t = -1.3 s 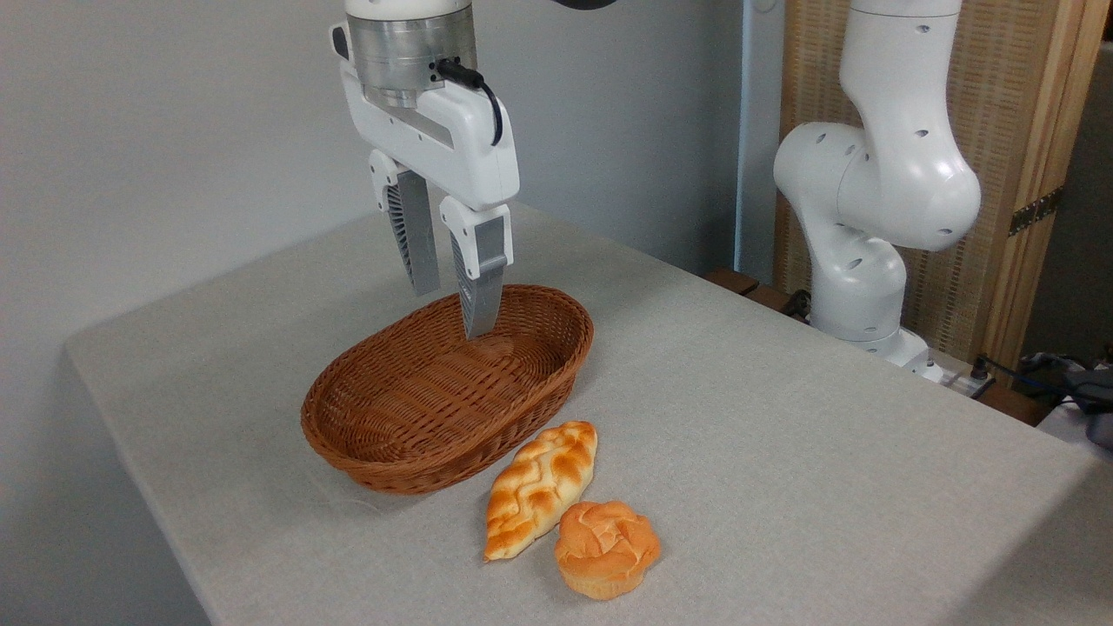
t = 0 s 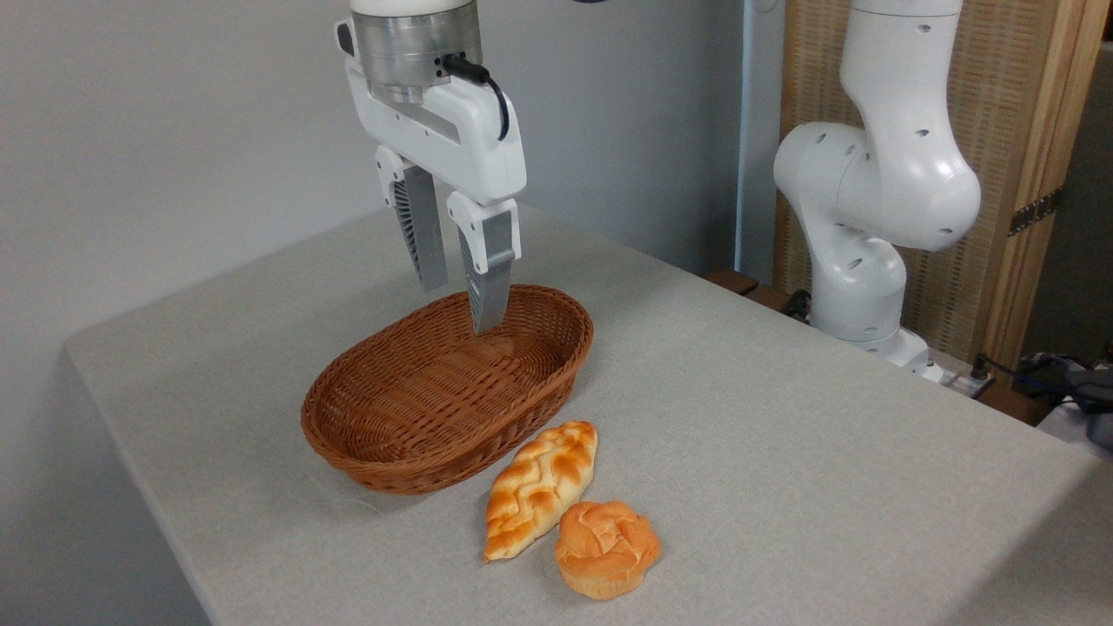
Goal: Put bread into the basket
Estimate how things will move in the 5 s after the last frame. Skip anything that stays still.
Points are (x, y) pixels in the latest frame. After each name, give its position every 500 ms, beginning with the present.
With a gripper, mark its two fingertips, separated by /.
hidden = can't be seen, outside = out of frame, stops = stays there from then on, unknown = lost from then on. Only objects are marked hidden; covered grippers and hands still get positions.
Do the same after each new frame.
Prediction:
round orange bread bun: (607, 550) (607, 550) (607, 550) (607, 550) (605, 549) (603, 547) (602, 544) (605, 552) (602, 555) (550, 522) (463, 456)
robot gripper: (435, 287)/(485, 330) (482, 343)/(543, 386) (541, 416)/(603, 473) (579, 464)/(635, 530) (588, 493)/(641, 557) (594, 517)/(645, 580) (594, 522)/(641, 582) (596, 528)/(632, 570) (595, 527)/(624, 562) (546, 495)/(575, 528) (461, 429)/(487, 461)

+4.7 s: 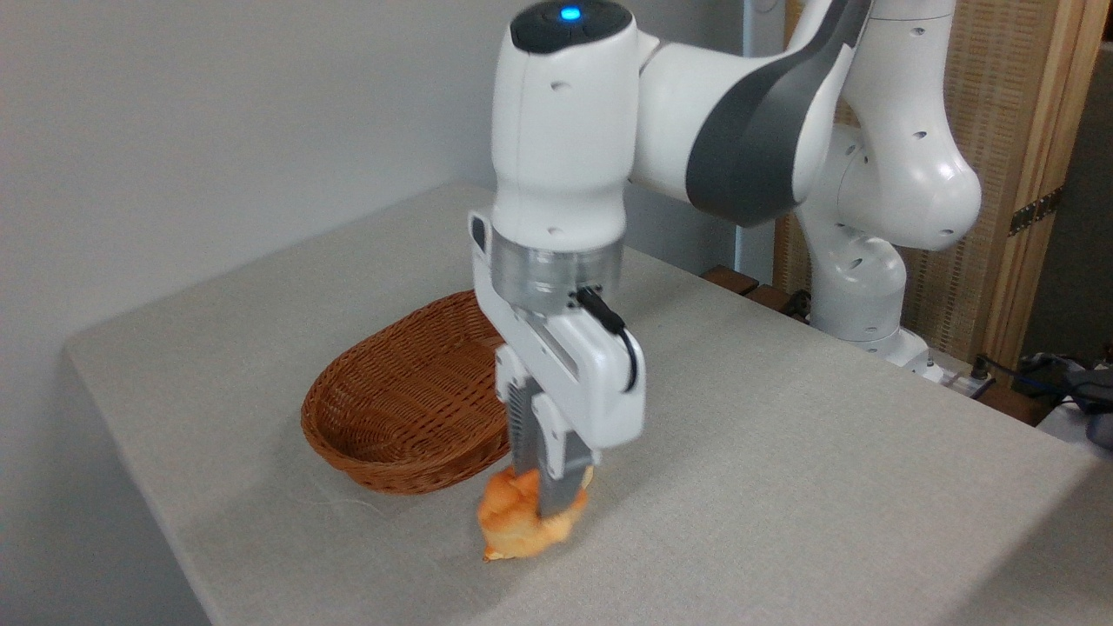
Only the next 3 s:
round orange bread bun: (529, 510) (433, 422) (390, 363) (398, 366) (418, 399) stops
robot gripper: (527, 482)/(555, 515) (432, 397)/(456, 427) (387, 342)/(409, 370) (386, 334)/(410, 365) (385, 334)/(419, 377) (374, 327)/(412, 374) (383, 314)/(434, 361)

